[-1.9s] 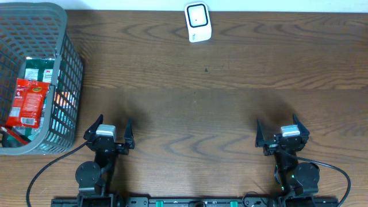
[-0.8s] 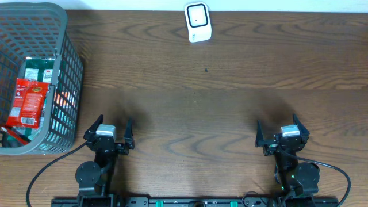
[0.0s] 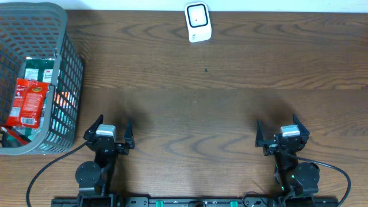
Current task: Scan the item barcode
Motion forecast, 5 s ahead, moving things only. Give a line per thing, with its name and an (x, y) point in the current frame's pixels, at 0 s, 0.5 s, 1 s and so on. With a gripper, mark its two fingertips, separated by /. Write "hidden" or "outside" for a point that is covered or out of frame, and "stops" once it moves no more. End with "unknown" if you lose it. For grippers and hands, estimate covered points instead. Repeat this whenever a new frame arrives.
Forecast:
robot's left gripper: (103, 116)/(129, 118) (103, 116)/(129, 118) (103, 116)/(129, 118) (107, 115)/(133, 119) (105, 121)/(129, 122) (81, 101)/(113, 98) (80, 37)/(110, 30) (23, 55)/(34, 49) outside/(6, 68) (6, 97)/(29, 78) (26, 97)/(47, 81)

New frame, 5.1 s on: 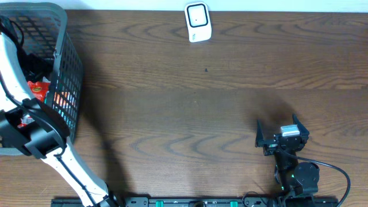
small orange and white pack: (64, 100) (64, 100) (64, 100) (66, 98) (63, 99) (62, 99) (60, 99) (33, 84) (61, 68) (135, 77) (193, 102)
robot's left gripper: (29, 97)/(49, 81) (40, 102)/(54, 84) (49, 107)/(60, 89) (56, 105)/(64, 91) (50, 110)/(59, 94) (54, 113)/(64, 93) (60, 107)/(65, 97) (20, 90)/(22, 81) (22, 64)/(27, 53) (145, 70)/(155, 66) (197, 99)/(207, 99)

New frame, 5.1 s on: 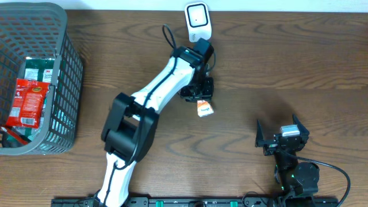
robot's left gripper: (199, 101)/(209, 100) (195, 101)/(215, 101) (214, 113)/(217, 113) (208, 119)/(214, 122) (192, 116)/(200, 120) (202, 95)/(220, 100) (209, 95)/(217, 97) (208, 98)/(215, 99) (207, 98)/(215, 99) (206, 101)/(213, 102) (204, 100)/(214, 103)

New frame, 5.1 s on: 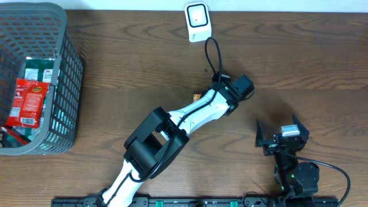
small orange and white pack: (202, 102) (201, 102) (200, 103) (200, 103) (199, 104) (199, 105) (199, 105) (204, 104) (216, 101) (228, 99) (232, 101)
robot's left gripper: (204, 100)/(214, 103) (203, 100)/(214, 102) (201, 104)/(206, 105) (200, 104)/(208, 106) (201, 105)/(208, 107) (200, 106)/(207, 108) (200, 107)/(205, 108) (201, 107)/(202, 107) (209, 100)/(210, 100) (223, 93)/(224, 93) (234, 98)/(235, 98)

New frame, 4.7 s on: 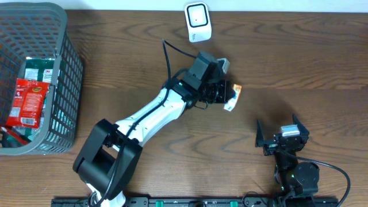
small orange and white pack: (232, 98) (232, 103) (231, 109) stops
grey plastic basket: (36, 79) (36, 79) (36, 79) (36, 79) (36, 79) (29, 80) (23, 80) (13, 81) stops
red pouch with barcode: (28, 103) (28, 103) (28, 103) (28, 103) (28, 103) (20, 104) (13, 105) (3, 107) hidden (1, 108) (2, 107)
robot's left gripper: (233, 93)/(234, 93) (232, 99)/(233, 99) (231, 104)/(234, 104) (222, 108)/(234, 108) (193, 106)/(209, 109) (134, 52)/(157, 51) (54, 57)/(74, 42) (41, 63)/(59, 46) (8, 52)/(19, 42) (5, 60)/(7, 58) outside/(20, 43)

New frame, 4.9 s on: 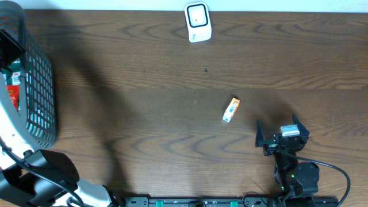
grey plastic basket: (11, 81) (11, 80) (12, 79) (15, 79) (26, 74) (39, 68) stops
red pouch with barcode: (2, 108) (2, 107) (3, 107) (7, 108) (20, 102) (35, 94) stops
robot's left gripper: outside/(17, 45) (8, 53)/(32, 41) (22, 57)/(35, 51) (31, 54)/(36, 52) (48, 49)/(53, 48) (65, 47)/(71, 47) (35, 19)/(63, 19) outside/(24, 45) (10, 76)/(35, 66) (28, 89)/(50, 80) (26, 90)/(48, 81)

